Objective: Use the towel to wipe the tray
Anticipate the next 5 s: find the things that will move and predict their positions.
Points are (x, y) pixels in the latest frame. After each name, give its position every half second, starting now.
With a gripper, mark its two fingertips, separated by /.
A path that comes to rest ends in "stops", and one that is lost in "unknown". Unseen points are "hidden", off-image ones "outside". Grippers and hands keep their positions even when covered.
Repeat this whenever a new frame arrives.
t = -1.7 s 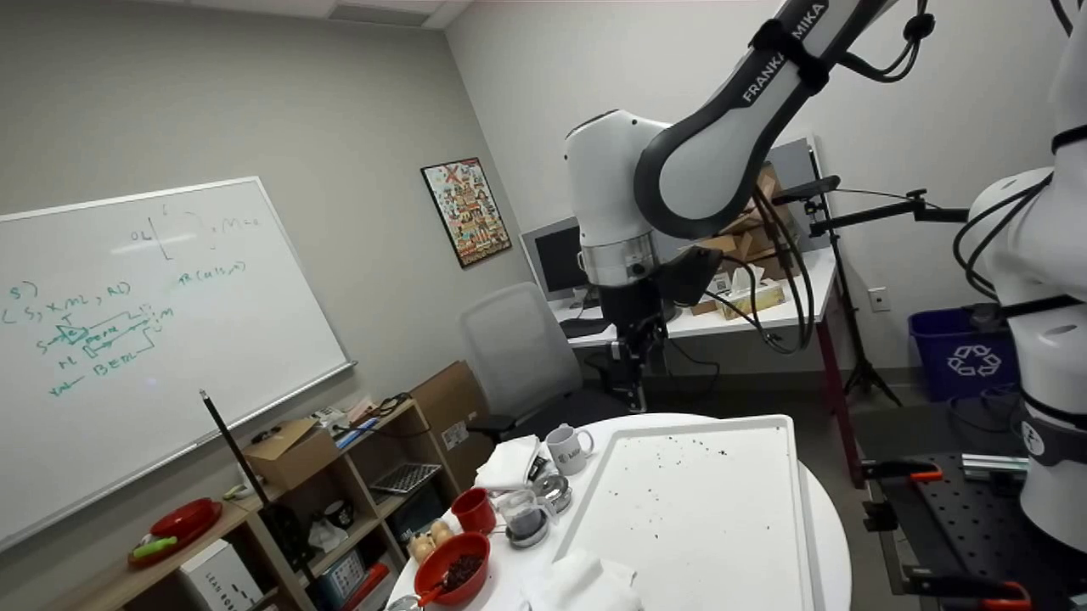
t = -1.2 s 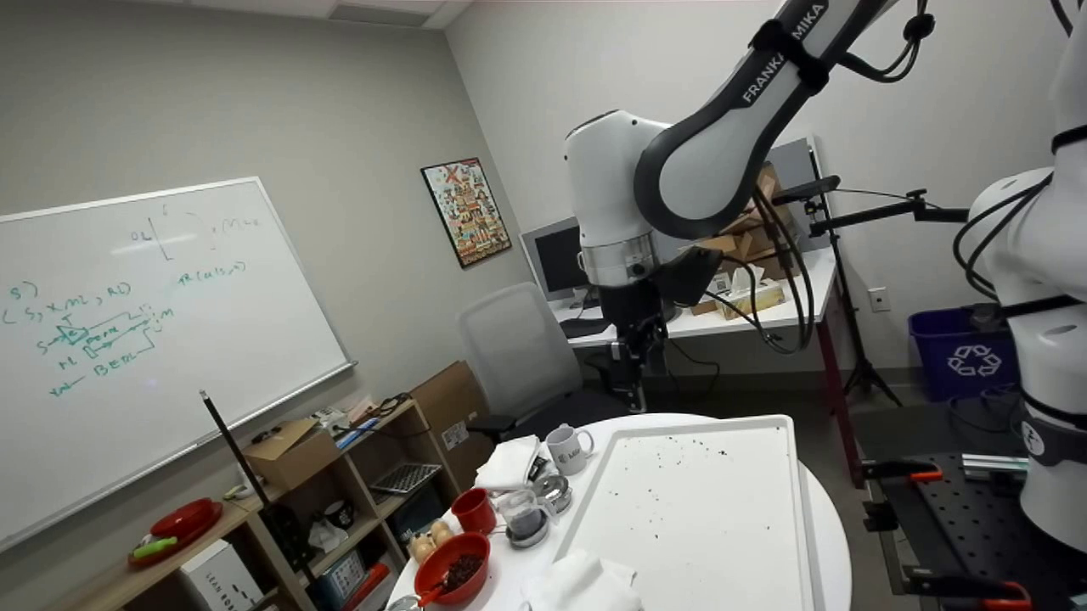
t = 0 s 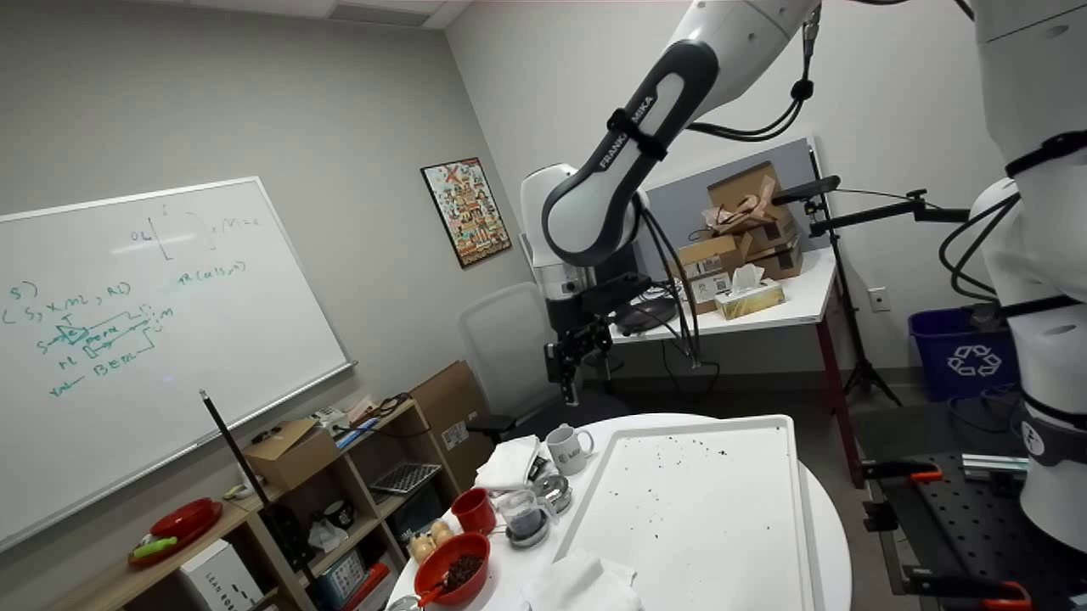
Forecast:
gripper: (602, 379)/(574, 402) (597, 410)/(570, 437) (596, 417)/(573, 446) (597, 419)/(574, 449) (587, 444)/(576, 481) (567, 471)/(572, 508) (551, 509)/(570, 537) (565, 530)/(591, 546) (552, 557)/(575, 581) (549, 574)/(570, 603) (554, 579)/(573, 609)

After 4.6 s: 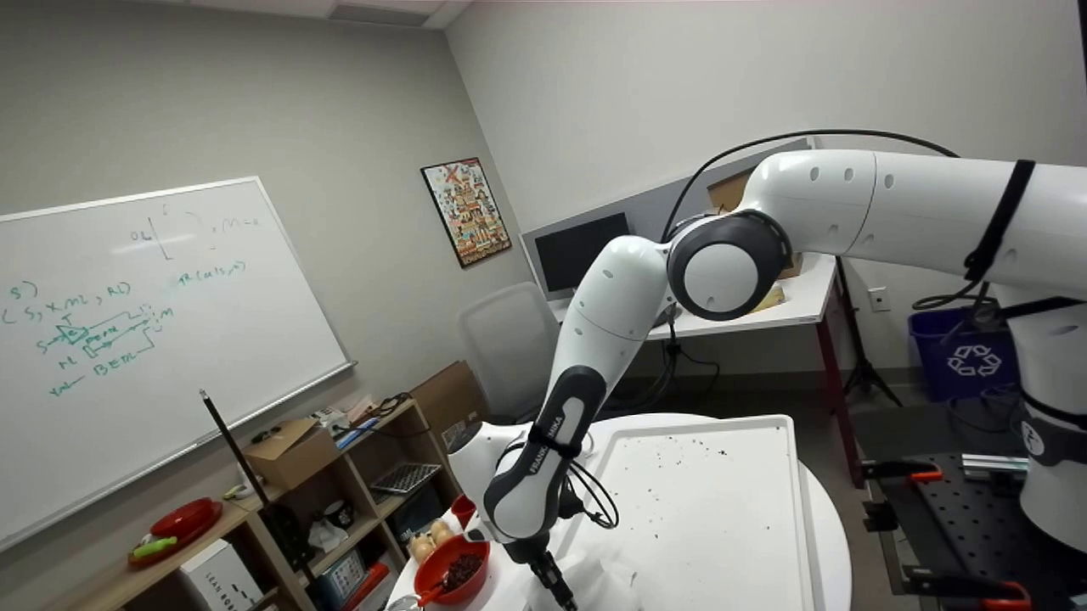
white towel: (584, 592) (584, 592) (584, 592) (586, 591) (591, 583) (600, 572) (606, 563) (615, 546) (626, 521) (637, 497) (633, 481)
gripper: (551, 578)/(572, 608) (555, 577)/(573, 608) (565, 581)/(571, 595) (566, 590)/(567, 593) (570, 591)/(571, 594) (583, 559)/(584, 562) (598, 536)/(598, 539) (603, 535)/(602, 538) (618, 518)/(616, 520) (634, 487)/(633, 489) (645, 458)/(643, 459)

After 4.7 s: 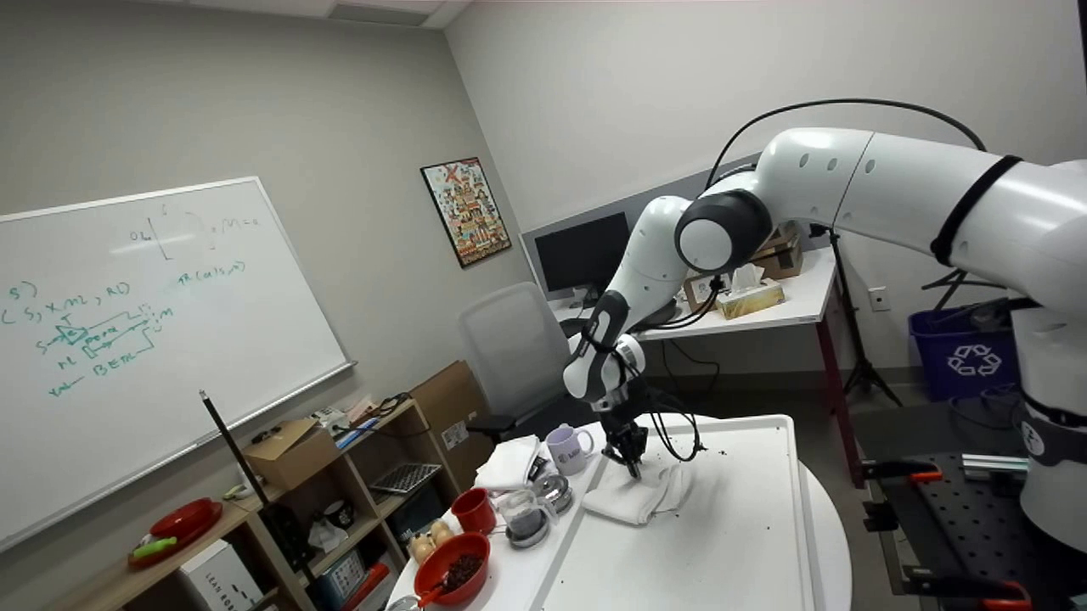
white towel: (640, 489) (630, 477) (619, 466) (602, 477) (588, 508) (599, 553) (612, 583) (611, 585) (619, 587) (615, 579) (615, 577)
gripper: (641, 474)/(639, 476) (641, 455)/(639, 456) (611, 447)/(609, 448) (578, 443)/(576, 444) (562, 480)/(561, 481) (569, 559)/(568, 561) outside (571, 605)/(569, 607) (607, 604)/(606, 607) (603, 575)/(603, 579) (598, 580)/(597, 583)

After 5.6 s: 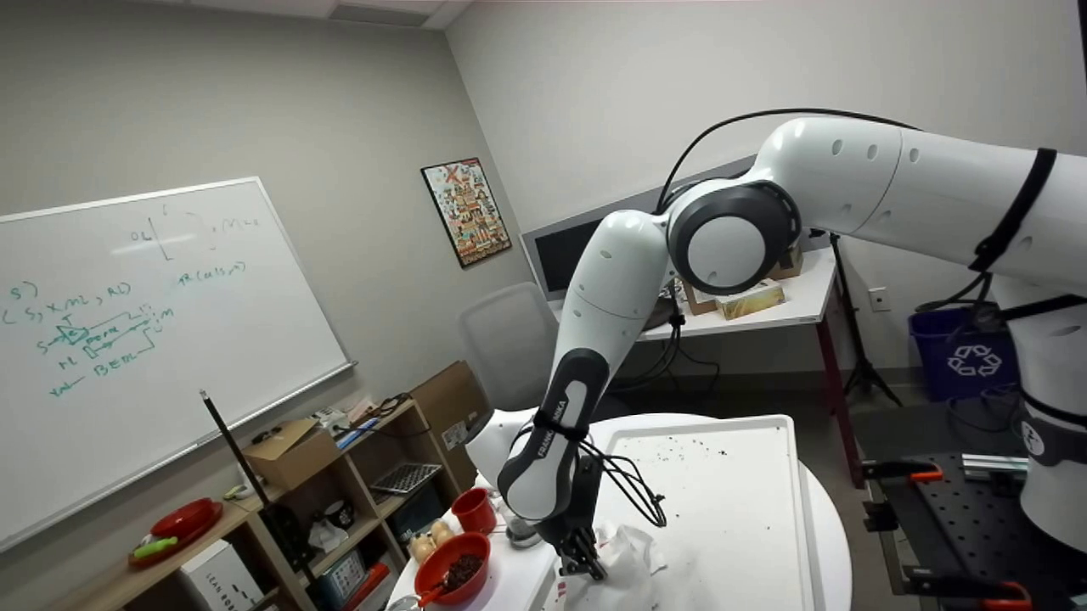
white towel: (615, 575) (617, 572) (626, 570) (635, 565) (645, 552) (659, 524) (670, 490) (673, 466) (660, 470) (645, 474) (634, 494)
gripper: (602, 571)/(601, 574) (607, 561)/(607, 567) (620, 563)/(620, 566) (629, 559)/(629, 562) (642, 554)/(641, 556) (656, 527)/(655, 529) (668, 484)/(666, 485) (670, 454)/(668, 455) (644, 459)/(642, 461) (620, 463)/(619, 464) (607, 498)/(605, 500)

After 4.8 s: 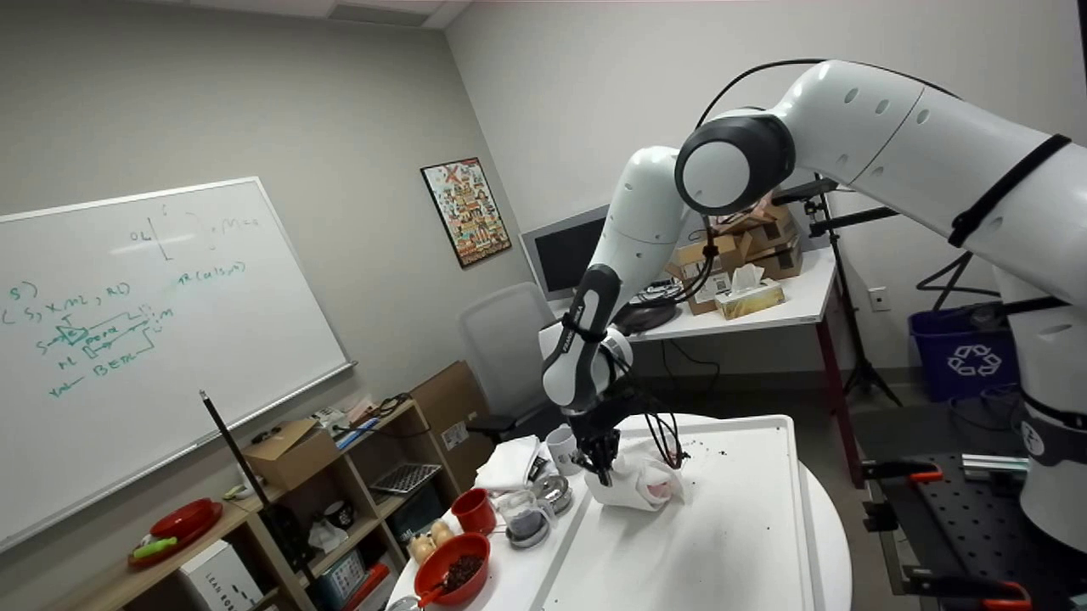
white towel: (637, 480) (631, 514) (636, 552) (649, 585) (660, 599) (646, 592) (650, 595) (656, 592) stops
gripper: (610, 482)/(608, 484) (607, 523)/(606, 526) (610, 576)/(610, 580) outside outside outside outside (636, 582)/(635, 586) (634, 564)/(631, 589) (606, 535)/(601, 580) (593, 522)/(587, 567)

